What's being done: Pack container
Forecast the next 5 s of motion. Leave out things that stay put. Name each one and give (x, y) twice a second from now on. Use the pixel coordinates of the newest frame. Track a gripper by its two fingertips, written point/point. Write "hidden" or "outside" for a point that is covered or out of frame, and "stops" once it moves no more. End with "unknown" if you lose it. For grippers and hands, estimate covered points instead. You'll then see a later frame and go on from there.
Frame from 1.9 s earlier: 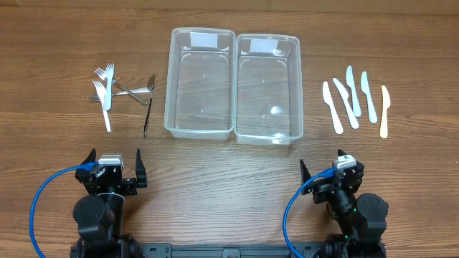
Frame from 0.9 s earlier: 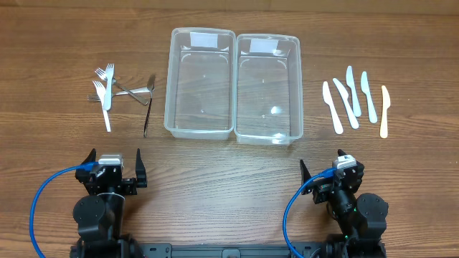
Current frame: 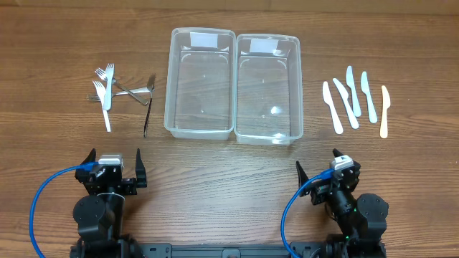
robot's left gripper: (96, 151)/(137, 151) (108, 147)/(146, 149) (85, 132)/(129, 129) (77, 69)/(120, 68) (81, 59)/(122, 58) stops
robot's right gripper: (297, 164)/(332, 151) (281, 174)/(310, 150) (295, 152)/(327, 142) (306, 97)/(341, 98) (342, 86)/(370, 103) (348, 72)/(378, 81) (327, 93)/(351, 97) (325, 99)/(346, 102) (323, 106)/(344, 108) (329, 113)/(335, 114) (331, 116)/(333, 116)

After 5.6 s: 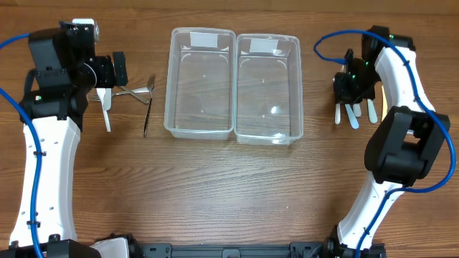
white plastic knife: (338, 97) (292, 60) (258, 85) (252, 93) stops
light blue plastic knife: (346, 103) (346, 103) hidden (346, 103) (346, 103) (346, 103) (341, 104) (342, 107) (341, 89) (274, 66) (283, 111)
robot's right gripper: (337, 101)/(338, 101) (293, 53)/(293, 52) (262, 77)/(273, 76) (345, 57)/(374, 59) (342, 82)/(364, 84) (334, 97)/(353, 99) (337, 105)/(344, 106) (341, 110)/(343, 110) (339, 89)/(340, 90) (271, 69)/(273, 69) (276, 66)/(297, 65)

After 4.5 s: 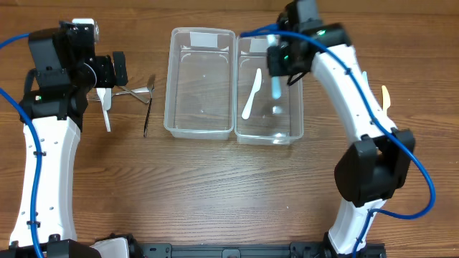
light blue plastic knife: (274, 66) (283, 111) stops
grey-blue plastic knife: hidden hidden (353, 91) (353, 91) (353, 91) (352, 91) (354, 74) (321, 55) (275, 77) (260, 97) (260, 97)
robot's right gripper: (271, 69)/(273, 69) (276, 66)/(297, 65) (367, 53)/(394, 61) (346, 80)/(365, 83) (344, 86)/(360, 88) (348, 91)/(353, 92) (352, 91)/(354, 91) (326, 38)/(327, 38) (266, 74)/(272, 74) (312, 57)/(332, 60) (384, 76)/(403, 86)

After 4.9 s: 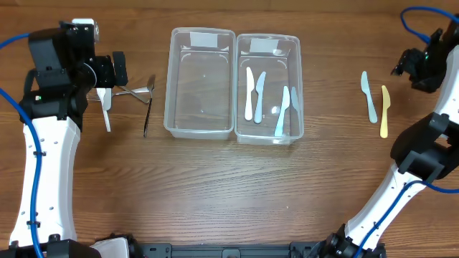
pale teal plastic knife: (369, 97) (369, 97) (369, 97) (363, 99) (363, 93) (350, 57) (283, 57) (265, 99) stops
robot's right gripper: (392, 73)/(411, 85) (369, 84)/(385, 91) (356, 90)/(371, 95) (362, 101)/(365, 102) (367, 94)/(367, 94) (347, 54)/(347, 54) (281, 59)/(281, 59) (266, 63)/(289, 62) (384, 47)/(408, 59) (386, 99)/(406, 109) (375, 111)/(390, 118)

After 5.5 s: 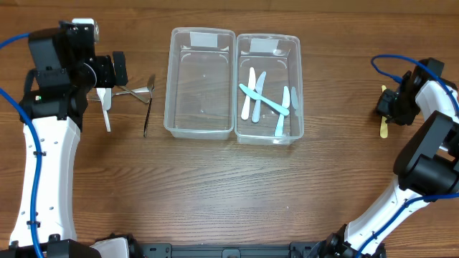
yellow plastic knife: (385, 111) (382, 118) (364, 56) (280, 77) (264, 99) (258, 108) stops
robot's left gripper: (81, 59)/(122, 58) (81, 59)/(122, 58) (81, 59)/(122, 58) (81, 59)/(122, 59) (85, 65)/(125, 61) (111, 84)/(142, 70) (82, 124)/(113, 103) (73, 83)/(108, 71) (93, 84)/(118, 79) (100, 81)/(120, 79) (99, 81)/(116, 79)
robot's right gripper: (377, 113)/(387, 118) (378, 122)/(380, 123) (361, 61)/(362, 61) (278, 82)/(279, 82) (271, 71)/(303, 72) (387, 53)/(416, 74) (397, 61)/(424, 84) (391, 69)/(418, 93) (386, 73)/(413, 97) (384, 76)/(411, 100) (383, 78)/(410, 103)

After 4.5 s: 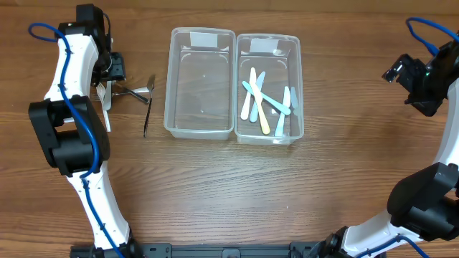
light blue plastic fork: (108, 87) (108, 87) (108, 87) (108, 87) (108, 86) (112, 85) (112, 86) (120, 67) (157, 69) (198, 90) (198, 90)
robot's left gripper: (100, 81)/(120, 79) (99, 81)/(116, 79) (101, 87)/(119, 86) (102, 89)/(118, 88) (104, 91)/(119, 90) (111, 90)/(118, 90) (116, 94)/(117, 94) (106, 65)/(106, 65) (190, 64)/(191, 64) (176, 70)/(194, 69) (103, 88)/(127, 80)

